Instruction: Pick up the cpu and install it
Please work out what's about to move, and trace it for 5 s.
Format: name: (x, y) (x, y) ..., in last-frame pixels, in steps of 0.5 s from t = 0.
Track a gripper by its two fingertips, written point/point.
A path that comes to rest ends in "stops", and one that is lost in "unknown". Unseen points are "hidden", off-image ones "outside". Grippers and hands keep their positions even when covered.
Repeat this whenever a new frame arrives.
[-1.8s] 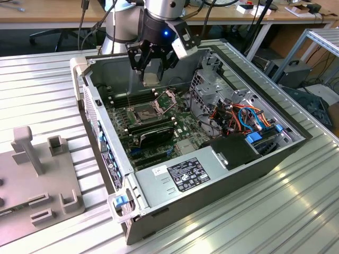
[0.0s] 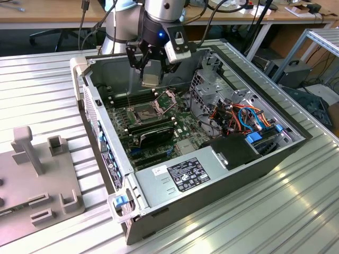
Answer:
gripper: (159, 82)/(142, 80) (159, 83)/(143, 80) (159, 84)/(143, 80) (159, 85)/(144, 80) (159, 86)/(144, 80) (159, 86)/(145, 80) (159, 87)/(145, 79) stops

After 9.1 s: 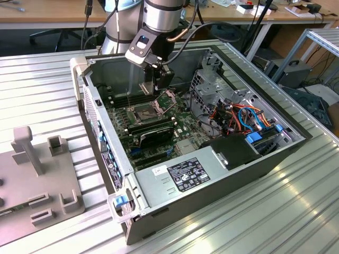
square silver CPU: (148, 88) (148, 88) (148, 89) (147, 90) (147, 92) (147, 94) (147, 98) (146, 102) stops
gripper: (156, 94)/(149, 83) (156, 94)/(149, 83) (156, 94)/(149, 83) (156, 95)/(148, 85) (155, 97)/(148, 87) (155, 99)/(148, 88) (155, 100)/(148, 90) (153, 107)/(147, 96) stops

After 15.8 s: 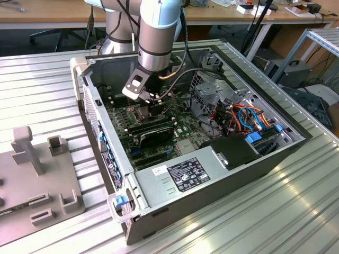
gripper: (151, 118)/(144, 107) (151, 118)/(144, 107) (151, 118)/(144, 107) (151, 118)/(144, 107) (151, 118)/(144, 107) (151, 118)/(144, 106) (151, 118)/(144, 106) (151, 117)/(144, 105) (152, 115)/(144, 103) (152, 113)/(145, 101) (153, 110)/(145, 98)

